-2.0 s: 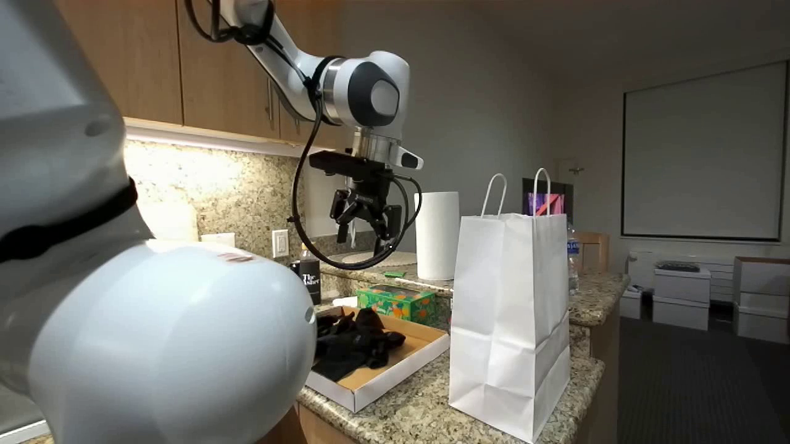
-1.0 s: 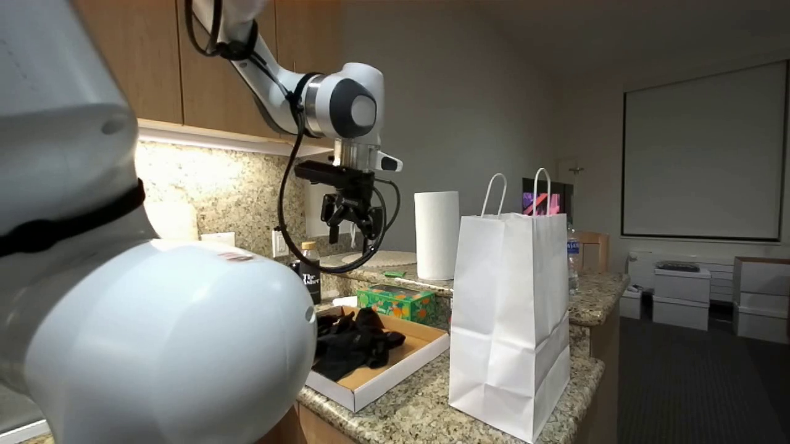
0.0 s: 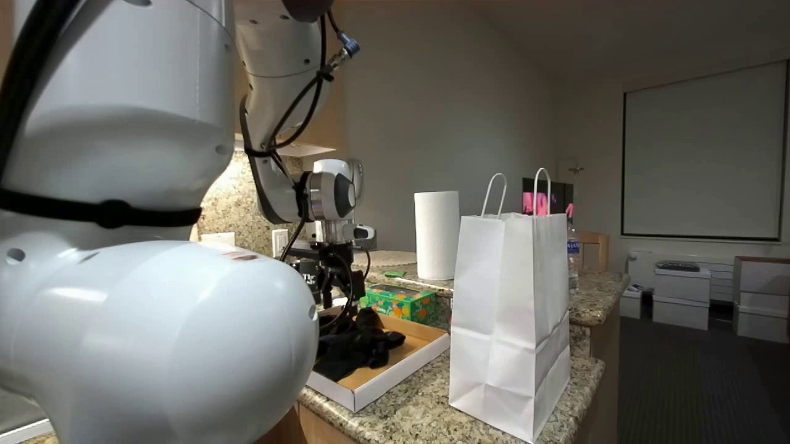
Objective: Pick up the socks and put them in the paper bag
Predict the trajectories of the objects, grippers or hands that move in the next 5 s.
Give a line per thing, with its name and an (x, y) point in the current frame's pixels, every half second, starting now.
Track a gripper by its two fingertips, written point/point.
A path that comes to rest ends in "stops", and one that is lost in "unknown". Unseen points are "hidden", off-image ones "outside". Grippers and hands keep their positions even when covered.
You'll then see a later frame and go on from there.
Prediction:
black socks: (342, 350) (343, 351) (344, 351) (344, 350) (344, 330) (343, 310) (356, 244) (370, 175) (419, 131) (483, 125) (516, 121)
gripper: (353, 315)/(329, 308) (354, 338)/(331, 331) (356, 356)/(336, 349) (356, 353)/(347, 349) (355, 346)/(350, 345) (349, 295)/(344, 294) (351, 219)/(345, 219) (370, 152)/(364, 152) (433, 102)/(425, 103) (501, 108)/(492, 109) (535, 97)/(524, 99)

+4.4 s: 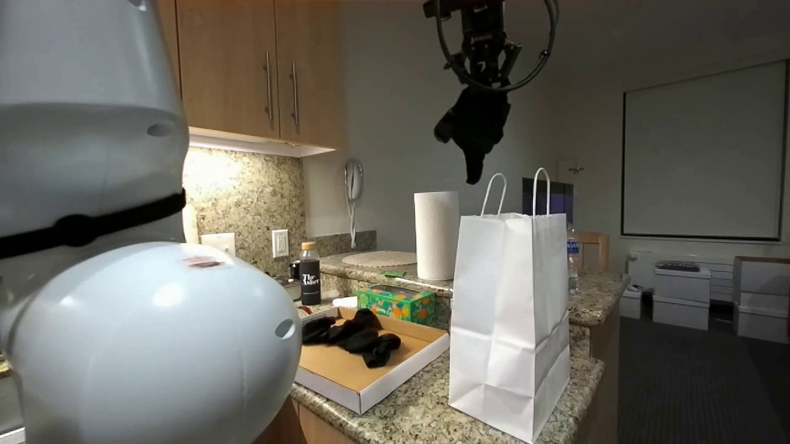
black socks: (475, 126) (512, 122) (530, 120) (535, 113) (527, 133) (506, 160) (501, 190) (503, 202) (506, 210) (506, 214) (504, 222)
gripper: (493, 105)/(483, 106) (530, 100)/(519, 101) (548, 99)/(537, 100) (557, 86)/(545, 88) (547, 112)/(536, 114) (523, 139)/(513, 140) (516, 173)/(505, 173) (521, 197)/(510, 196) (526, 203)/(509, 200) (538, 197)/(499, 192) (544, 192)/(497, 187)

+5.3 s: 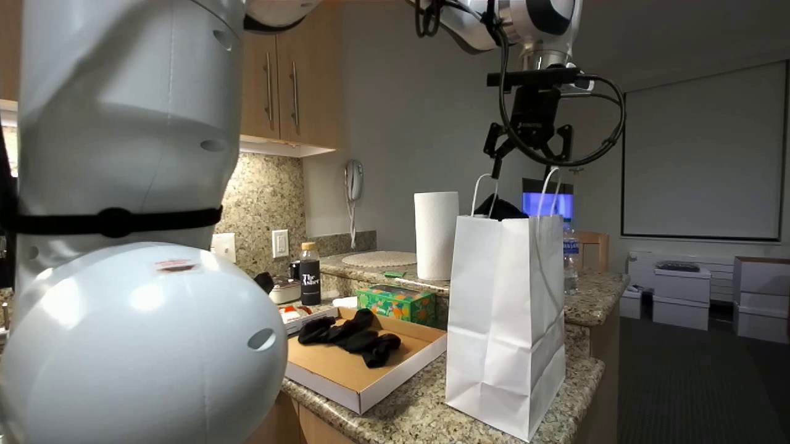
gripper: (544, 185)/(498, 180) (525, 133)/(483, 126) (475, 153)/(439, 145) (459, 203)/(425, 207) (471, 220)/(441, 236) (480, 223)/(452, 245) (481, 220)/(453, 243) (482, 207)/(458, 230) (489, 191)/(467, 212) (504, 178)/(482, 199) (520, 172)/(497, 192)

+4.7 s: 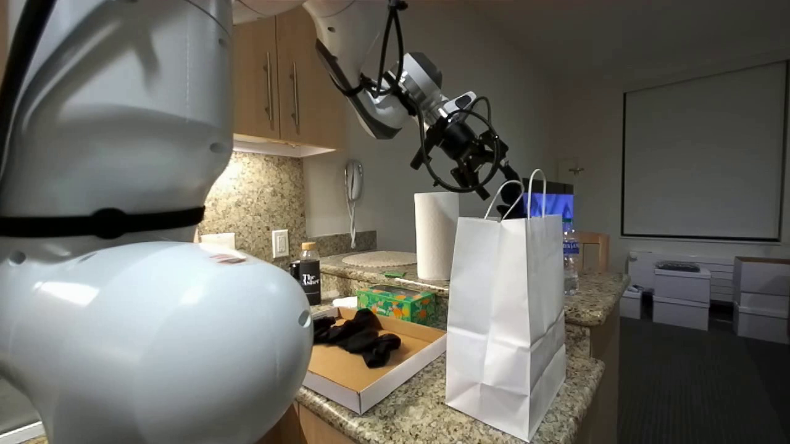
gripper: (512, 176)/(489, 196) (527, 170)/(504, 189) (520, 172)/(494, 189) (480, 185)/(452, 191) (478, 224)/(451, 235) (486, 233)/(460, 248) (496, 224)/(475, 242) (500, 218)/(482, 238) (498, 206)/(481, 225) (502, 194)/(485, 215) (492, 203)/(474, 223)

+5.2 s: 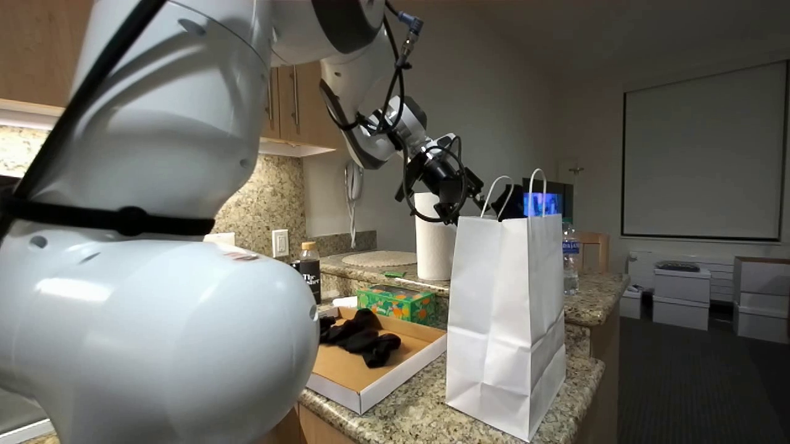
gripper: (487, 210)/(469, 230) (494, 225)/(476, 246) (497, 210)/(481, 231) (502, 189)/(486, 209) (498, 195)/(479, 210) (479, 213)/(458, 225) (500, 230)/(479, 243) (503, 221)/(484, 236) (501, 206)/(482, 221) (505, 203)/(486, 218) (509, 204)/(490, 218)

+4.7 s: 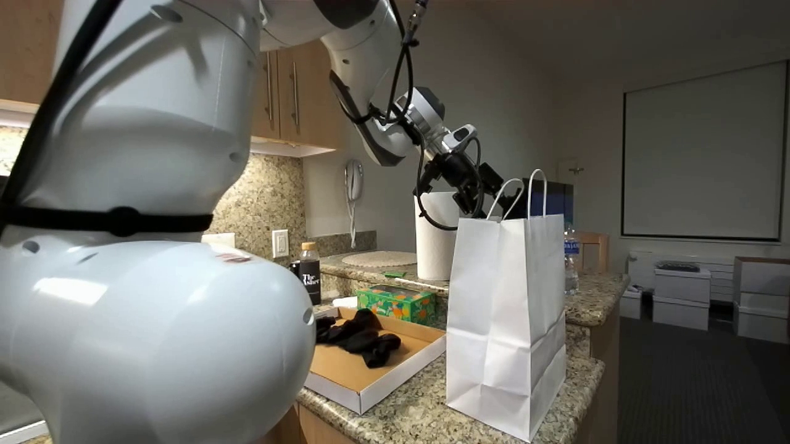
gripper: (507, 206)/(488, 221) (511, 194)/(492, 209) (515, 191)/(496, 205) (515, 203)/(495, 213) (516, 202)/(493, 207) (499, 206)/(475, 209) (489, 198)/(464, 202) (485, 195)/(459, 199) (495, 207)/(469, 211) (488, 200)/(463, 203) (455, 191)/(426, 191)

